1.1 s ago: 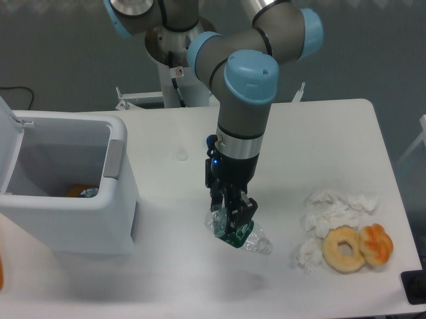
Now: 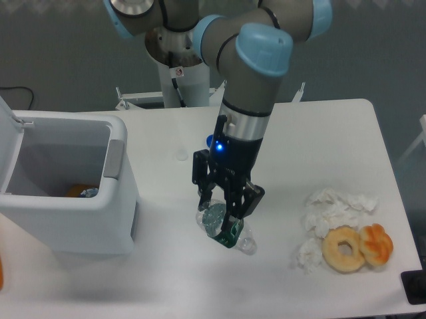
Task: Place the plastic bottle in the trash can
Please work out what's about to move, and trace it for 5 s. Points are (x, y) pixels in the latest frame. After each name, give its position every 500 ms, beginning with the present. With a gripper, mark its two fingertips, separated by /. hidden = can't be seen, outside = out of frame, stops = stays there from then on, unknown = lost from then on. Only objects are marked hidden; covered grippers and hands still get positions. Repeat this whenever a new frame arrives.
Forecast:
clear plastic bottle with green label: (224, 227) (205, 203) (166, 175) (119, 151) (77, 135) (42, 126) (71, 175) (77, 173) stops
gripper: (223, 226)/(203, 208) (218, 205)/(191, 190) (181, 168)/(149, 153) (114, 131)/(81, 113) (59, 111)/(30, 91) (47, 114)/(19, 92) (58, 121)/(20, 91) (73, 124)/(32, 94) (183, 158)/(134, 136) (248, 175)/(201, 162) (264, 174)/(220, 164)

